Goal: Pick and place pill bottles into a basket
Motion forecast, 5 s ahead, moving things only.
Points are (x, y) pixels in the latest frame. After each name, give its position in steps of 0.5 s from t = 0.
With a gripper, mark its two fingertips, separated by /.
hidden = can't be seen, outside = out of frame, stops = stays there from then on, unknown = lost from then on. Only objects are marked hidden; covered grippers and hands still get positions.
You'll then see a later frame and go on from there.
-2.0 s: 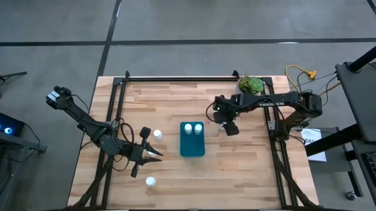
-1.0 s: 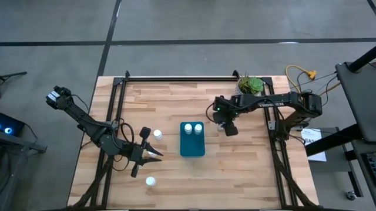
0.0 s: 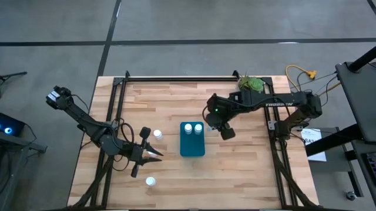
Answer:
white pill bottle: (211, 126) (205, 133) (201, 136) (197, 138) (197, 139) (197, 139) (197, 139) (197, 139) hidden hidden hidden
robot's left gripper: (163, 156)/(162, 160) (163, 156)/(162, 160) (163, 156)/(162, 160) (163, 156)/(162, 160) (163, 156)/(162, 160) (163, 156)/(162, 160) (163, 156)/(162, 160) (163, 156)/(162, 160) (163, 156)/(162, 160) (163, 149)/(162, 153) (159, 143)/(159, 146)
robot's right gripper: (212, 129)/(210, 123) (206, 136)/(204, 131) (201, 139)/(198, 134) (198, 141)/(194, 137) (197, 142)/(193, 138) (198, 142)/(195, 137) (199, 143)/(195, 137) (198, 141)/(194, 135) (195, 138)/(192, 130) (187, 141)/(185, 133) (190, 147)/(188, 140)

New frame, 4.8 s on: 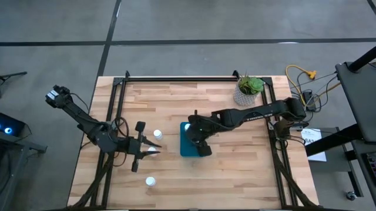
robot's left gripper: (161, 147)/(161, 151) (159, 149)/(158, 153) (158, 157)/(157, 160) (160, 167)/(158, 171) (160, 173)/(156, 182) (158, 177)/(154, 188) (154, 179)/(150, 190) (153, 178)/(150, 189) (152, 176)/(149, 187) stops
robot's right gripper: (189, 146)/(187, 138) (197, 135)/(196, 129) (206, 125)/(206, 119) stops

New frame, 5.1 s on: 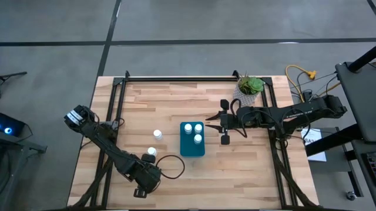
white pill bottle: hidden hidden hidden (162, 164) (167, 150) (172, 142) (176, 138) (177, 137) (177, 135) (181, 125) (185, 120)
robot's left gripper: (153, 179)/(151, 186) (154, 180)/(153, 186) (156, 171)/(154, 178) (161, 160)/(160, 166) (167, 148)/(165, 155) (171, 138)/(170, 144) (177, 132)/(176, 139) (178, 132)/(176, 139) (178, 131)/(176, 138) (181, 121)/(180, 127) (184, 114)/(184, 121)
robot's right gripper: (205, 124)/(205, 120) (205, 124)/(205, 120) (205, 124)/(205, 121) (205, 124)/(205, 121) (205, 124)/(205, 121) (205, 124)/(205, 121) (205, 124)/(205, 121) (205, 124)/(205, 121) (205, 124)/(205, 121) (205, 120)/(205, 117) (220, 101)/(220, 98)

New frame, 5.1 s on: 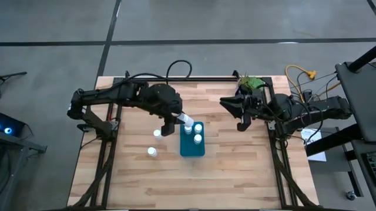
white pill bottle: (186, 120) (192, 117) (183, 123) (181, 130) (188, 129) (188, 131) (188, 133) (188, 135) (188, 136) stops
robot's left gripper: (184, 114)/(185, 121) (189, 111)/(190, 118) (182, 117)/(182, 123) (181, 125)/(181, 131) (187, 123)/(188, 129) (188, 123)/(189, 129) (188, 126)/(189, 132) (188, 129)/(189, 135) (189, 131)/(190, 136) stops
robot's right gripper: (221, 101)/(221, 99) (216, 106)/(216, 103) (228, 88)/(229, 86) (227, 86)/(228, 85) (233, 84)/(234, 82) (241, 79)/(242, 77) stops

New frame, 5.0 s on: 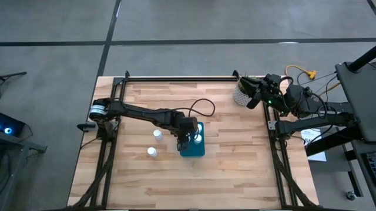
robot's left gripper: (187, 132)/(188, 138) (188, 136)/(189, 141) (188, 135)/(189, 140) (189, 133)/(190, 141) (193, 128)/(195, 136) (175, 121)/(176, 130) (164, 134)/(163, 144) (158, 143)/(158, 152) (156, 146)/(155, 155) stops

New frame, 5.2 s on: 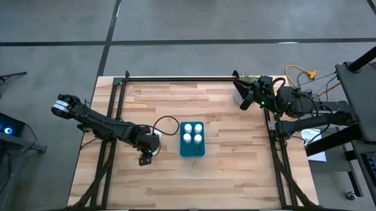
white pill bottle: (153, 152) (153, 152) (153, 152) (156, 150) (160, 148) (167, 145) (175, 143) (182, 141) (190, 142) (196, 143) (197, 145)
robot's left gripper: (153, 147)/(153, 156) (154, 148)/(155, 156) (155, 149)/(155, 155) (156, 150)/(157, 156) (162, 146)/(163, 152) (164, 141)/(164, 147) (174, 139)/(174, 146) (184, 136)/(183, 143) (190, 138)/(189, 145) (195, 141)/(194, 147) (197, 140)/(197, 146)
robot's right gripper: (234, 82)/(235, 80) (234, 82)/(235, 80) (234, 81)/(235, 80) (234, 81)/(235, 80) (233, 82)/(235, 81) (233, 83)/(234, 82) (236, 81)/(238, 80) (241, 80)/(242, 79) (241, 81)/(242, 80) (245, 81)/(246, 80) (246, 83)/(247, 81)

